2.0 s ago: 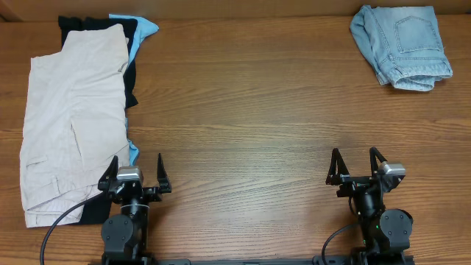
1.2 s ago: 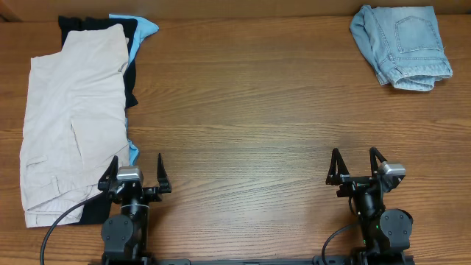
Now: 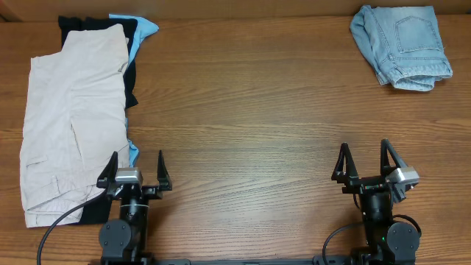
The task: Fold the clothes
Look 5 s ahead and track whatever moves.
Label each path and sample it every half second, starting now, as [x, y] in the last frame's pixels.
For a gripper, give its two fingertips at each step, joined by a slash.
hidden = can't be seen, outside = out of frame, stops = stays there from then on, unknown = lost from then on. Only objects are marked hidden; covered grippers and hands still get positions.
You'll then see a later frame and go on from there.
beige shorts: [75, 124] [75, 124] [75, 124] [75, 124] [75, 124] [90, 120] [128, 110] [166, 101] [227, 96] stops
robot's left gripper: [119, 153]/[160, 152] [104, 147]/[152, 148] [102, 118]/[151, 122] [116, 117]/[157, 119] [100, 136]/[135, 132] [116, 142]/[129, 141] [113, 122]/[113, 122] [193, 84]/[194, 84] [265, 59]/[294, 76] [249, 93]/[271, 120] [271, 125]/[280, 151]
robot's right gripper: [344, 144]/[382, 141] [355, 142]/[400, 137] [349, 101]/[396, 93] [301, 83]/[332, 80] [295, 92]/[319, 93] [296, 92]/[318, 92] [298, 91]/[316, 91] [329, 93]/[345, 101] [353, 96]/[372, 107] [357, 101]/[379, 113] [357, 103]/[379, 115]

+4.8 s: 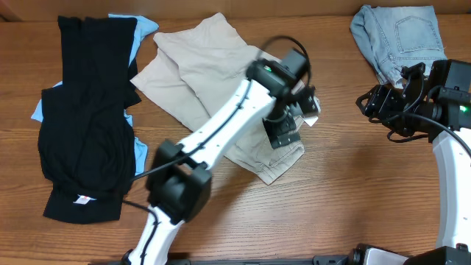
beige shorts: [227, 96] [227, 96] [226, 94] [225, 86] [233, 75] [233, 74] [230, 72] [265, 62] [274, 96] [271, 113] [272, 103]
robot's left gripper: [274, 112]/[287, 143] [263, 131]/[269, 148] [262, 112]/[262, 112] [272, 28]/[272, 28] [274, 3]/[274, 3] outside outside outside [110, 38]/[110, 38] [150, 55]/[150, 55] [181, 10]/[201, 11]
robot's right gripper: [357, 102]/[379, 115] [358, 101]/[380, 113] [358, 102]/[380, 114] [331, 103]/[354, 111] [292, 106]/[312, 116] [296, 103]/[316, 116] [292, 135]/[293, 135] [365, 76]/[365, 76] [429, 91]/[429, 91] [398, 77]/[398, 77] [350, 24]/[371, 31]

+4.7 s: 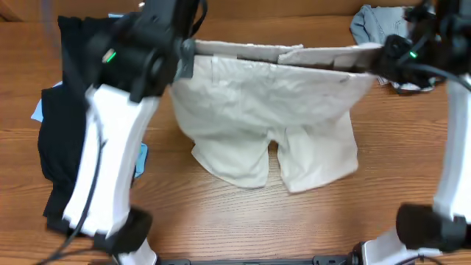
beige shorts: [271, 107] [273, 101] [275, 94] [276, 93] [276, 93] [276, 93] [276, 93] [269, 102] [258, 116] stops
robot's left gripper: [163, 50]/[163, 50] [183, 12]/[220, 16] [164, 31]/[210, 38] [164, 94]/[207, 99] [180, 125]/[209, 128] [184, 136]/[196, 139] [188, 141]/[200, 143] [184, 175]/[184, 175] [165, 193]/[191, 185] [172, 134]/[199, 131] [200, 66]/[231, 83]
robot's right gripper: [374, 66]/[375, 67] [337, 19]/[370, 29] [339, 57]/[374, 70] [334, 89]/[368, 99] [314, 139]/[345, 148] [313, 136]/[344, 145] [313, 136]/[343, 144] [314, 134]/[342, 142] [323, 130]/[348, 140] [314, 142]/[331, 149] [316, 150]/[333, 161]

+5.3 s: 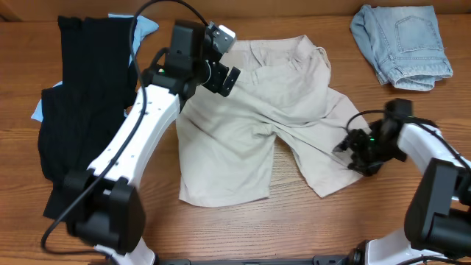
beige shorts: [264, 120] [275, 125] [281, 132] [271, 146] [269, 153] [269, 153] [269, 153] [268, 150] [255, 138] [246, 130] [245, 130]
robot's left gripper: [205, 54]/[236, 73] [238, 69]/[262, 89] [232, 104]/[254, 125] [209, 139]/[238, 153] [230, 92]/[255, 112] [236, 96]/[252, 113] [238, 104]/[252, 118] [243, 95]/[248, 99] [224, 61]/[225, 62] [181, 46]/[210, 60] [157, 52]/[193, 60]
robot's right gripper: [335, 151]/[350, 166] [362, 140]/[380, 159] [344, 123]/[367, 138] [342, 121]/[365, 136] [342, 120]/[365, 135] [343, 121]/[366, 135] [343, 121]/[367, 135] [343, 120]/[367, 135] [343, 120]/[367, 135] [336, 115]/[361, 128] [272, 148]/[302, 149]

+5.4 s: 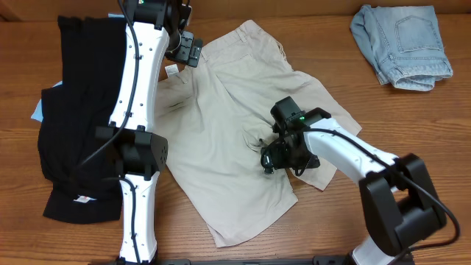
beige shorts: [245, 130] [251, 131] [272, 131] [291, 131] [291, 132] [270, 125] [237, 112] stops
robot's left gripper: [157, 52]/[193, 60] [157, 52]/[193, 60] [160, 56]/[195, 64] [202, 58]/[227, 76] [243, 89]/[258, 111] [208, 94]/[234, 108] [174, 91]/[204, 92] [155, 35]/[201, 38] [126, 144]/[165, 126] [134, 175]/[152, 144] [146, 174]/[159, 145]
robot's right gripper: [267, 169]/[299, 165] [281, 171]/[314, 174] [328, 149]/[357, 166] [359, 110]/[386, 130] [352, 93]/[382, 110] [353, 92]/[383, 109] [355, 87]/[385, 105] [363, 106]/[403, 124] [334, 129]/[371, 148] [326, 132]/[362, 150] [324, 131]/[360, 148]

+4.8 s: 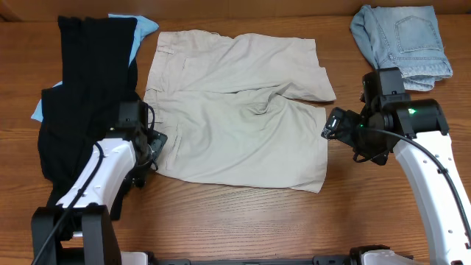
beige shorts: [235, 112] [235, 112] [235, 112] [236, 112] [237, 112] [238, 106] [242, 103] [241, 107] [235, 98] [234, 95] [232, 94]
robot's left gripper: [141, 177]/[157, 146] [149, 171]/[157, 154] [154, 171]/[155, 170] [155, 171]/[155, 171] [155, 171]/[155, 171] [157, 174]/[157, 173] [142, 135]/[142, 135] [137, 132]/[137, 132] [138, 81]/[138, 81] [123, 75]/[150, 55] [140, 99]/[172, 85]
robot's right gripper: [325, 133]/[360, 150] [325, 132]/[357, 148] [303, 151]/[327, 161] [303, 177]/[318, 186] [304, 184]/[321, 193] [321, 186]/[322, 187] [352, 141]/[352, 141] [353, 122]/[353, 122] [326, 72]/[327, 73] [310, 56]/[340, 69] [309, 84]/[340, 90]

